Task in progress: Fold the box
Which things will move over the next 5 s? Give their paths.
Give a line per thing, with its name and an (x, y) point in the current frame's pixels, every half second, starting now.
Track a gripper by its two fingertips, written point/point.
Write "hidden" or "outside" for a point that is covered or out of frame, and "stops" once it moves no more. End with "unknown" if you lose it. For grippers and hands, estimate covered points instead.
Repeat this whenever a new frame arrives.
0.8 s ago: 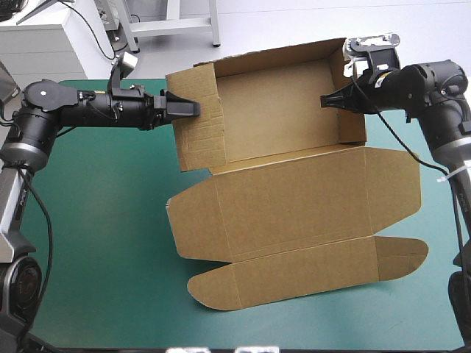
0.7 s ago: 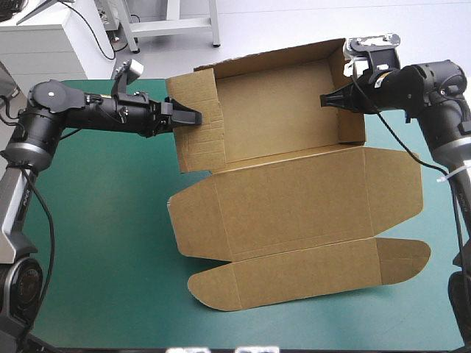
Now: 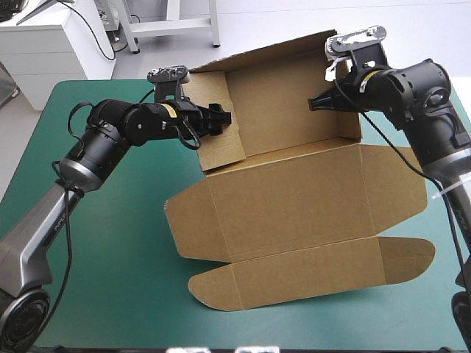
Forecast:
brown cardboard box: (291, 179) (296, 169) (293, 176) (282, 199) (272, 222) (261, 244) (260, 244) (260, 243) (260, 243) (260, 243) (317, 224)
left gripper: (230, 118)/(221, 129) (233, 115)/(221, 128) (208, 127)/(199, 130) (208, 139)/(199, 141) (208, 151)/(200, 152) (208, 163)/(201, 163) (218, 151)/(199, 148) (206, 172)/(183, 164) (180, 213)/(158, 198) (153, 255)/(133, 233) (143, 274)/(126, 244)
right gripper: (337, 105)/(346, 103) (344, 100)/(353, 98) (346, 104)/(355, 102) (336, 126)/(344, 125) (326, 148)/(334, 148) (316, 171)/(323, 171) (305, 152)/(329, 150) (301, 151)/(331, 148) (301, 160)/(332, 159) (301, 170)/(332, 170) outside

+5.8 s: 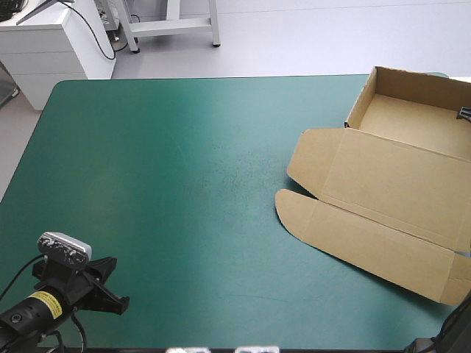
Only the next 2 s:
right gripper: outside outside outside (353, 138)/(394, 118) (365, 239)/(382, 195)

